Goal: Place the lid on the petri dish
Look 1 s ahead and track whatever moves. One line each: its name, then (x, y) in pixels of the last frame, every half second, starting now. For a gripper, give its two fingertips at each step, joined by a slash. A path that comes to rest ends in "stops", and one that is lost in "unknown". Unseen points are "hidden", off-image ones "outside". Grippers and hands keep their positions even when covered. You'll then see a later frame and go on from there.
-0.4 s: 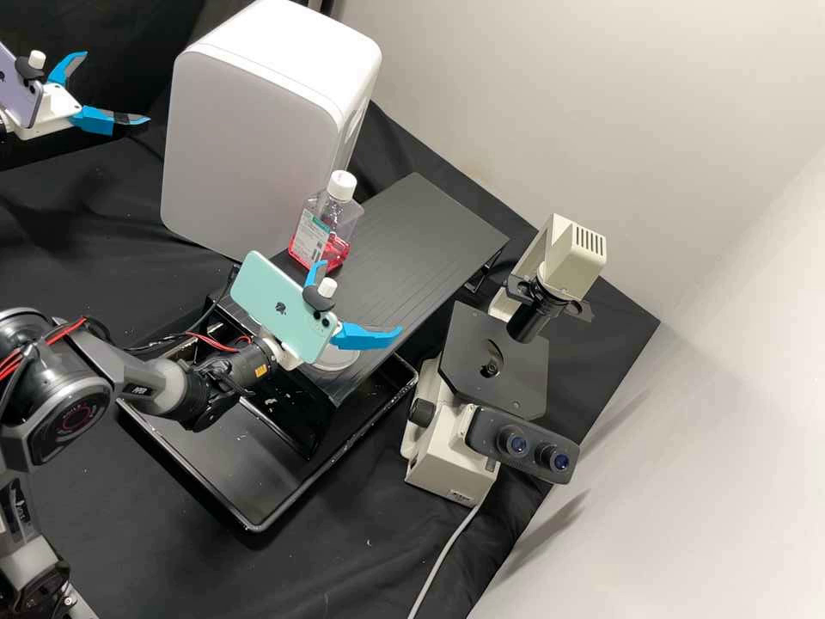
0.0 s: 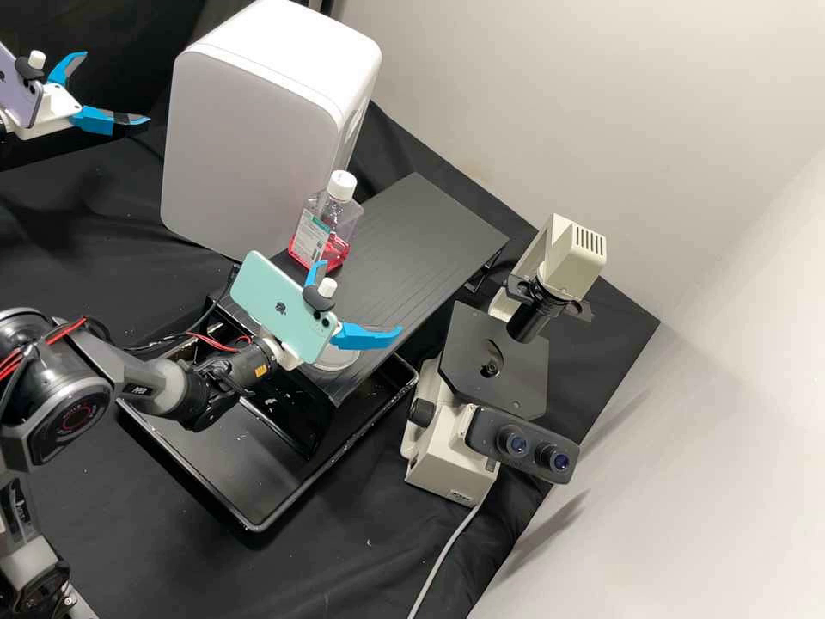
left gripper: (86, 53)/(149, 120) (112, 74)/(165, 141) (151, 166)/(164, 245)

